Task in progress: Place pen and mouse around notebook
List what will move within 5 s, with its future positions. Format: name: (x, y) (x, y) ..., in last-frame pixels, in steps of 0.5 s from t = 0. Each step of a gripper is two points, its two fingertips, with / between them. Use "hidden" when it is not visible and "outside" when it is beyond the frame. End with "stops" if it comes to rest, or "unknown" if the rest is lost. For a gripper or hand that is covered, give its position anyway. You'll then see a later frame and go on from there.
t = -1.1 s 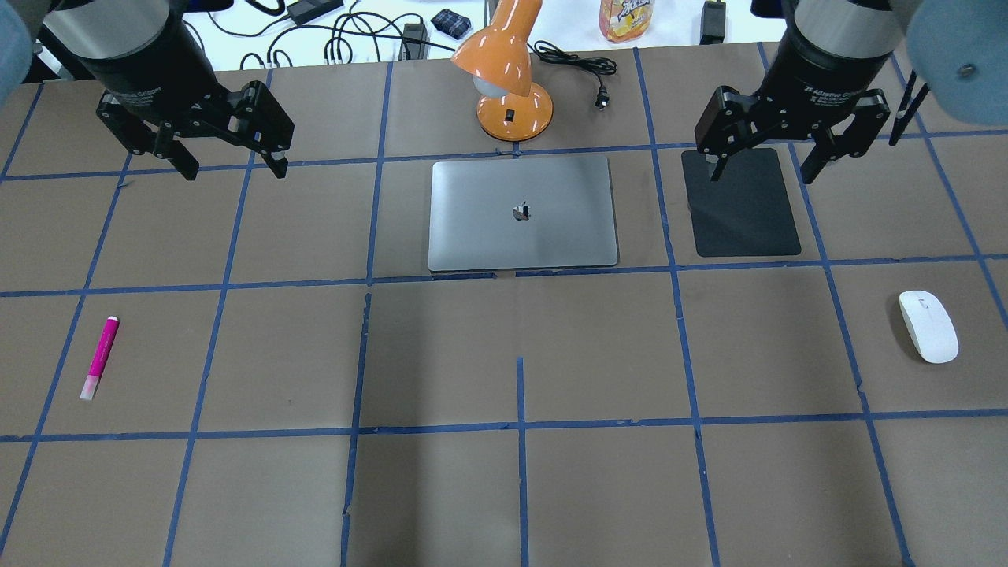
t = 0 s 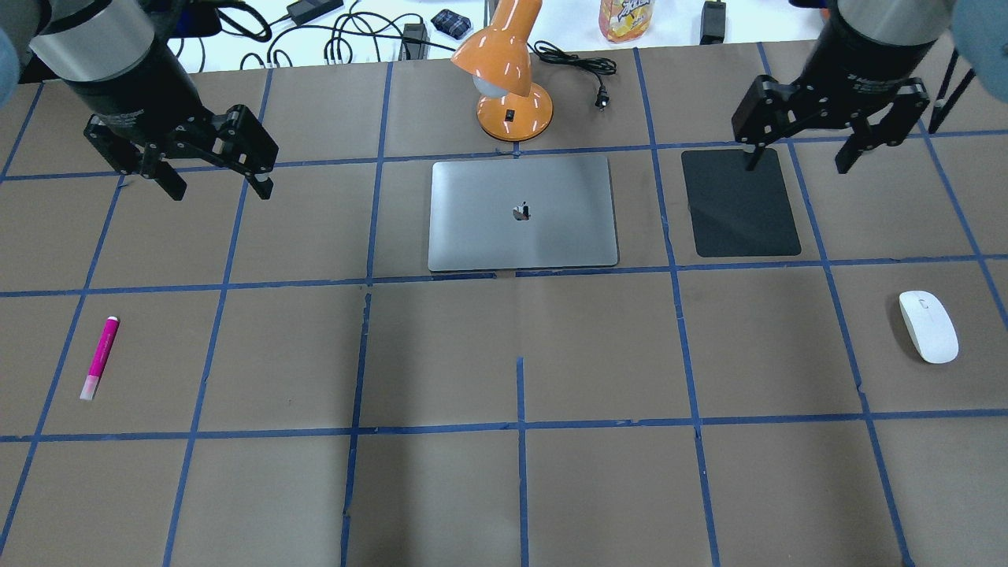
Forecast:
pink pen: (99, 358) (99, 358) (99, 358) (99, 358) (99, 358) (99, 358) (97, 357) (153, 337) (280, 340) (372, 346) (457, 334)
white computer mouse: (928, 326) (928, 326) (928, 326) (928, 326) (928, 326) (928, 326) (928, 325) (928, 301) (849, 223) (781, 195) (749, 193)
robot's left gripper: (166, 206)/(243, 202) (75, 302)/(133, 295) (59, 325)/(112, 328) (56, 346)/(108, 348) (71, 356)/(120, 356) (93, 361)/(109, 361) (94, 360)/(104, 360) (149, 341)/(160, 338) (286, 347)/(297, 339) (422, 350)/(428, 340) (488, 340)/(490, 330)
robot's right gripper: (785, 160)/(870, 163) (933, 192)/outside (912, 278)/(977, 277) (901, 301)/(962, 299) (894, 313)/(952, 311) (896, 323)/(950, 322) (901, 326)/(939, 325) (901, 302)/(940, 300) (816, 217)/(853, 211) (728, 191)/(763, 187) (713, 195)/(747, 193)

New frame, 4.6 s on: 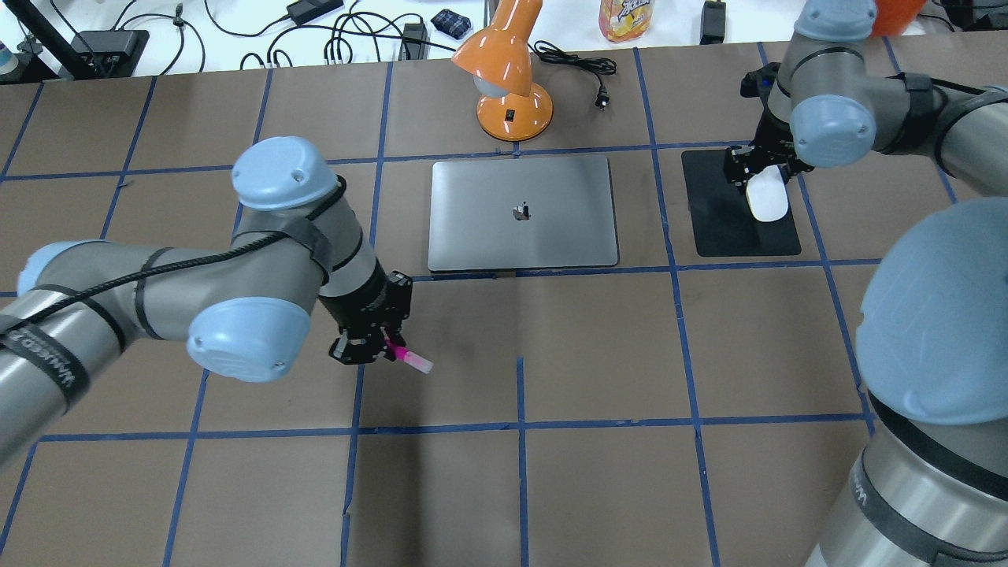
pink pen: (392, 348) (477, 330) (510, 327) (515, 334) stops
white computer mouse: (765, 191) (743, 194) (736, 196) stops
robot's left gripper: (442, 346)/(447, 336) (498, 337)/(500, 327) (523, 333)/(523, 323) (520, 342)/(521, 330) (505, 335)/(519, 289) (420, 297)/(459, 250) (275, 273)/(341, 246) (238, 226)/(316, 221) (232, 196)/(311, 204) (223, 192)/(302, 197) (205, 193)/(283, 192)
robot's right gripper: (722, 192)/(756, 188) (713, 195)/(746, 193) (716, 195)/(750, 195) (716, 194)/(760, 193) (728, 183)/(778, 181) (732, 172)/(794, 166) (716, 180)/(793, 172) (709, 169)/(793, 161) (708, 179)/(794, 175) (714, 173)/(801, 170) (715, 171)/(802, 168)

